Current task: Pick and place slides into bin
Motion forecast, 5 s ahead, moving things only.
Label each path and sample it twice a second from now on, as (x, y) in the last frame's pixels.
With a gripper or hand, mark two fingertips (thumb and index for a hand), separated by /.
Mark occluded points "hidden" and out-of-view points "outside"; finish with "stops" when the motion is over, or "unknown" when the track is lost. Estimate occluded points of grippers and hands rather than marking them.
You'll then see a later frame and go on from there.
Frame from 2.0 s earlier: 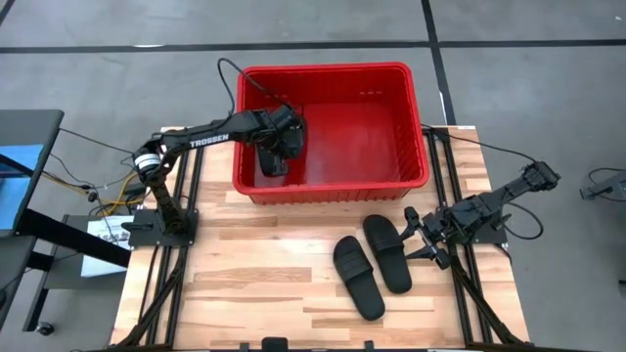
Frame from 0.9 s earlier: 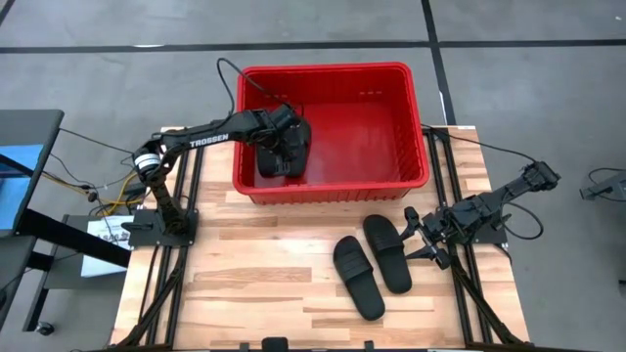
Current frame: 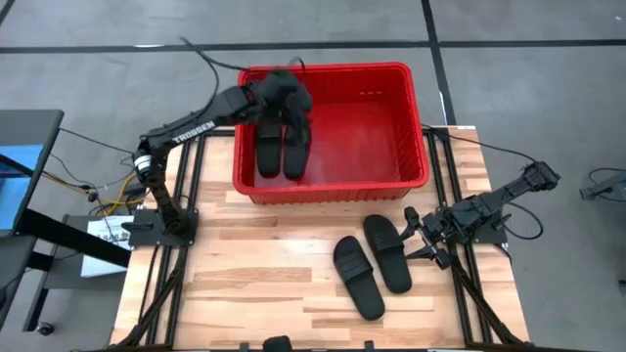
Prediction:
robot's left gripper: (309, 112)/(312, 120) (296, 84)/(299, 91) (283, 125)/(286, 133) (290, 181)/(291, 188) (285, 222)/(284, 229) (266, 212)/(264, 219) (244, 204)/(242, 210) (236, 204)/(235, 210) (234, 202)/(233, 208) (232, 192)/(232, 196) (230, 185)/(230, 188)
robot's right gripper: (403, 258)/(394, 244) (403, 258)/(394, 244) (403, 258)/(394, 244) (403, 258)/(394, 244) (402, 257)/(394, 243) (403, 257)/(394, 243) (407, 253)/(397, 240) (425, 229)/(410, 222) (424, 209)/(411, 201) (450, 210)/(434, 196) (433, 212)/(425, 191)

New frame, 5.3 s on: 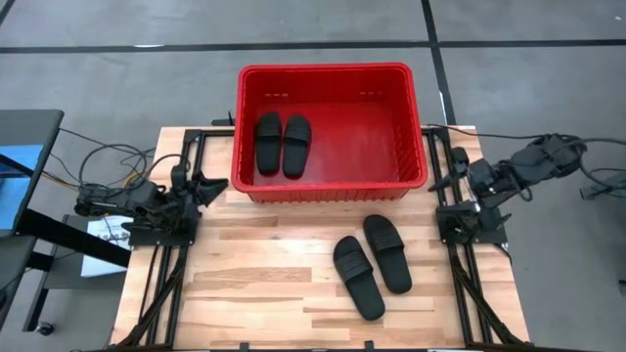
robot's right gripper: (435, 212)/(428, 193) (433, 235)/(428, 218) (416, 254)/(413, 237) (370, 275)/(373, 258) (357, 289)/(359, 277) (358, 291)/(359, 277) (360, 283)/(359, 266) (359, 279)/(356, 263) (358, 275)/(356, 260) (355, 270)/(355, 269) (354, 268)/(354, 267)

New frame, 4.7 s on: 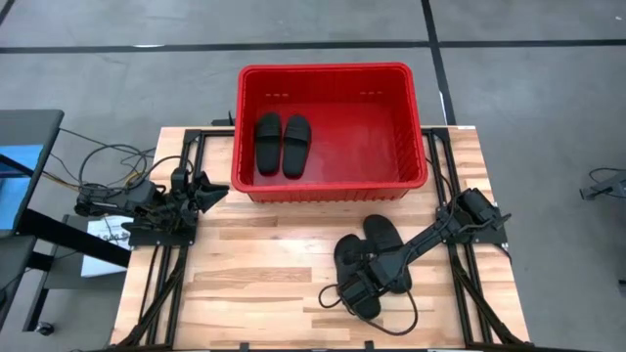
black slide sandal: (357, 276) (356, 273) (351, 275) (348, 272) (346, 271) (337, 256) (333, 203) (335, 145) (339, 115) (338, 115) (334, 124)
robot's right gripper: (355, 270)/(355, 269) (355, 266)/(355, 266) (353, 263)/(353, 263) (353, 260)/(353, 260) (351, 257)/(351, 256) (342, 244)/(342, 243) (334, 185)/(334, 185) (340, 128)/(340, 128) (347, 95)/(347, 95) (343, 102)/(343, 102) (337, 112)/(337, 112)

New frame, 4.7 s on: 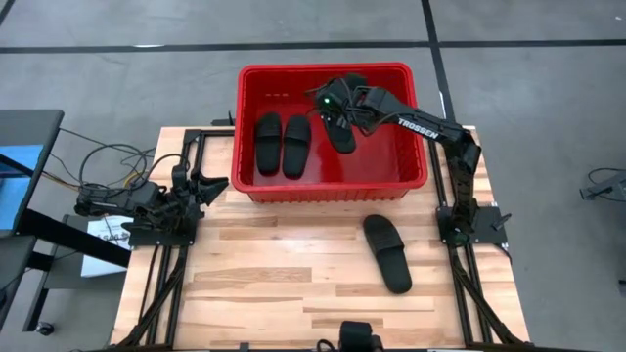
black slide sandal: (336, 117) (331, 130) (331, 137) stops
human hand: outside (350, 346)/(363, 341) (348, 342)/(360, 336) (346, 340)/(360, 334) (346, 338)/(359, 331) (345, 337)/(358, 329) (343, 337)/(355, 328) (341, 342)/(353, 332) (340, 348)/(352, 339) outside outside
robot's right gripper: (342, 105)/(342, 105) (334, 120)/(334, 120) (335, 128)/(335, 128) (334, 130)/(334, 128) (333, 132)/(334, 126) (332, 133)/(334, 123) (332, 134)/(332, 123) (325, 121)/(325, 109) (322, 98)/(325, 86) (343, 94)/(349, 83) (353, 144)/(357, 130)

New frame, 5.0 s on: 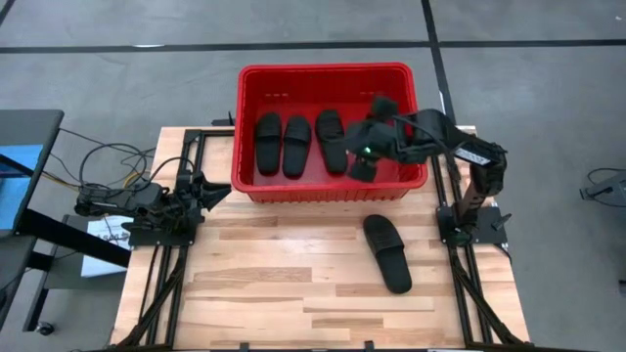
black slide sandal: (387, 253) (387, 253) (387, 253) (387, 253) (387, 253) (387, 253) (387, 253) (387, 254) (387, 263) (381, 270) (371, 274)
robot's right gripper: (353, 141)/(358, 128) (348, 183)/(351, 168) (391, 201)/(396, 187) (395, 250)/(398, 237) (390, 256)/(392, 243) (388, 253)/(388, 241) (382, 247)/(383, 236) (384, 241)/(384, 241) (383, 245)/(383, 244) (378, 251)/(378, 251) (368, 254)/(368, 254)

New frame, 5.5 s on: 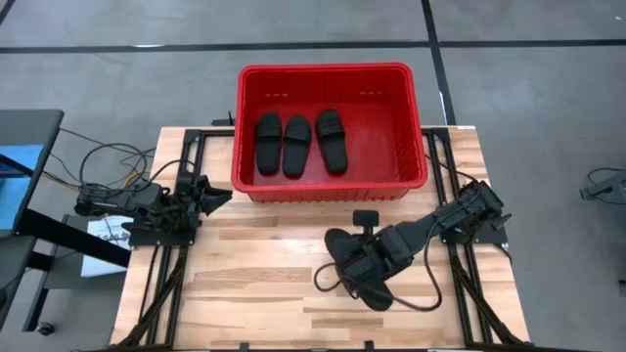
black slide sandal: (358, 269) (339, 235) (338, 194) (341, 150) (347, 117) (352, 114) (356, 116) (356, 117) (356, 118) (360, 125) (361, 130)
human hand: outside outside outside outside outside (372, 345)/(382, 336) (369, 330)/(379, 319) (371, 330)/(381, 318) stops
robot's right gripper: (353, 246)/(353, 246) (336, 212)/(336, 212) (333, 175)/(333, 175) (338, 128)/(338, 128) (352, 91)/(352, 91) (346, 98)/(346, 98) (353, 103)/(353, 103) (357, 103)/(357, 103) (355, 105)/(355, 105) (360, 116)/(360, 116) (359, 120)/(359, 120)

